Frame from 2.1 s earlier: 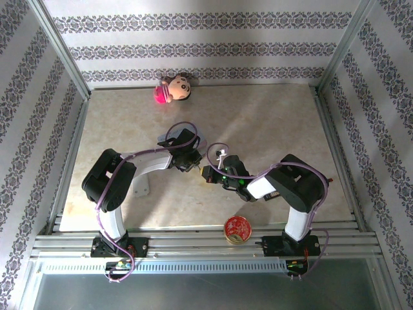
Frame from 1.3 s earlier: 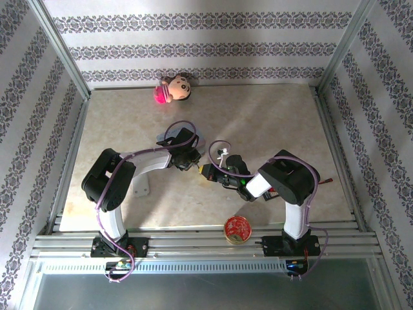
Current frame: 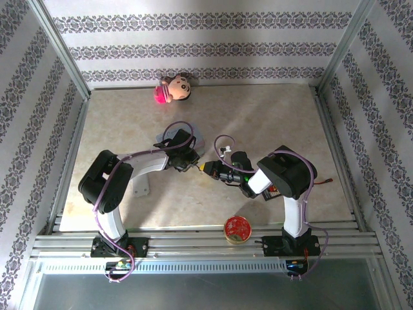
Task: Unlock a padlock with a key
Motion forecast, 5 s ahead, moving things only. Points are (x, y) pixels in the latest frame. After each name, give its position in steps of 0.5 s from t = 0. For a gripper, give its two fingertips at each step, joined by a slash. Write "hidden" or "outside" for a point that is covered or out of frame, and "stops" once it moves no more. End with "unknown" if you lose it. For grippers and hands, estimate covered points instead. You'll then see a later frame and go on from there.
robot's right gripper: (201, 166)/(201, 166) (200, 166)/(200, 166) (198, 167)/(198, 167) (201, 166)/(201, 166) (202, 164)/(202, 164) (203, 163)/(203, 163) (206, 163)/(206, 163) stops

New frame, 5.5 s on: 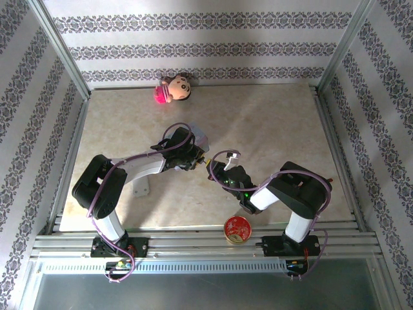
small metal key: (205, 162) (205, 161) (204, 161) (204, 160) (203, 160) (201, 160) (202, 159) (203, 158) (205, 158) (211, 158) (219, 157)
robot's right gripper: (208, 160)/(208, 160) (208, 159)/(208, 159) (206, 158)/(206, 158) (205, 159)/(205, 159) (204, 158)/(204, 158) (202, 159)/(202, 159) (201, 158)/(201, 158) (203, 152)/(203, 152) (205, 152)/(205, 152) (214, 154)/(214, 154) (222, 149)/(222, 149)

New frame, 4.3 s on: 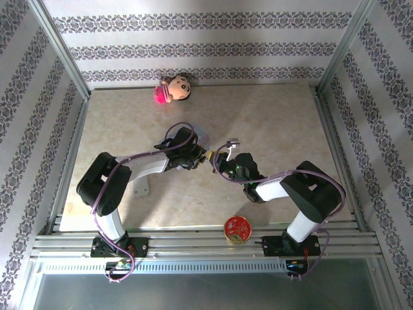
small metal key: (207, 158) (216, 160) (225, 152) (225, 149) (226, 146) (225, 144) (224, 143) (223, 143) stops
robot's left gripper: (203, 160)/(206, 155) (203, 163)/(209, 151) (201, 160)/(209, 149) (212, 154)/(219, 147) (222, 150)/(225, 146) (225, 144)/(227, 141) (221, 142)/(222, 139) (221, 140)/(222, 138) stops
robot's right gripper: (210, 152)/(210, 152) (217, 153)/(217, 153) (227, 146)/(227, 146) (225, 145)/(225, 145) (226, 137)/(226, 137) (226, 135)/(226, 135) (225, 135)/(225, 135) (224, 136)/(224, 136) (222, 135)/(222, 135) (225, 135)/(227, 137) (223, 140)/(225, 140)

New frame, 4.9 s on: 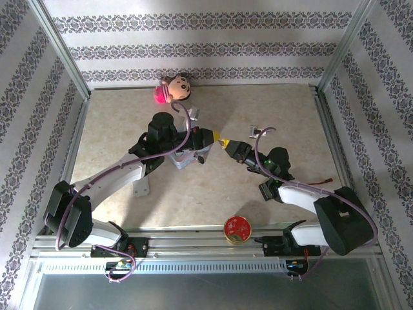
small metal key: (220, 143) (220, 146) (220, 144) (221, 140) (222, 139) (222, 139) (222, 139) (232, 147) (243, 156) stops
robot's left gripper: (220, 137)/(220, 137) (219, 140)/(219, 140) (220, 140)/(220, 140) (220, 135)/(220, 135) (221, 133)/(221, 133) (221, 133)/(221, 133) (216, 135)/(221, 132) (196, 144)/(208, 138) (197, 162)/(211, 158) (188, 161)/(199, 158) (189, 164)/(202, 160)
robot's right gripper: (222, 140)/(223, 141) (226, 142)/(227, 141) (220, 142)/(221, 142) (220, 143)/(221, 143) (220, 143)/(221, 143) (221, 143)/(221, 142) (222, 143)/(222, 143) (232, 151)/(232, 151) (244, 162)/(244, 162) stops

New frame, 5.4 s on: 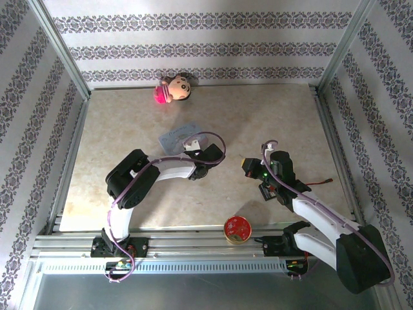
small metal key: (243, 157) (241, 156) (234, 163) (229, 165) (230, 162) (231, 162) (233, 161) (233, 160) (226, 164) (217, 169) (213, 169)
robot's left gripper: (190, 162)/(202, 158) (193, 158)/(199, 155) (198, 160)/(202, 158) (199, 164)/(211, 158) (190, 161)/(204, 154) (180, 164)/(199, 154) (189, 162)/(203, 154) (186, 163)/(198, 156) (192, 160)/(197, 157) (196, 164)/(202, 161) (202, 163)/(207, 159)
robot's right gripper: (243, 161)/(243, 161) (242, 161)/(242, 161) (236, 169)/(236, 169) (226, 173)/(226, 173) (231, 164)/(231, 164) (232, 165)/(232, 165) (234, 165)/(234, 165) (234, 164)/(234, 164) (234, 164)/(234, 164) (221, 171)/(221, 171) (213, 175)/(213, 175)

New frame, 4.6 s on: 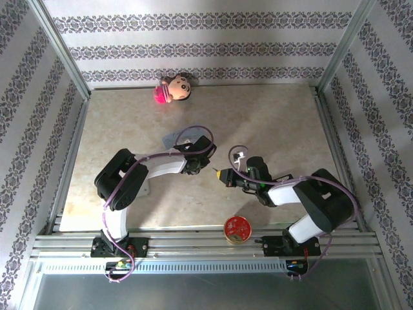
small metal key: (216, 170) (212, 169) (211, 167) (212, 165) stops
robot's left gripper: (197, 165)/(202, 161) (203, 163)/(207, 159) (206, 159)/(209, 155) stops
robot's right gripper: (218, 174)/(218, 174) (213, 174)/(213, 174) (213, 171)/(213, 171) (214, 169)/(214, 169) (212, 165)/(212, 165) (211, 165)/(211, 165) (210, 165)/(210, 165) (210, 166)/(210, 166) (212, 166)/(212, 166) stops

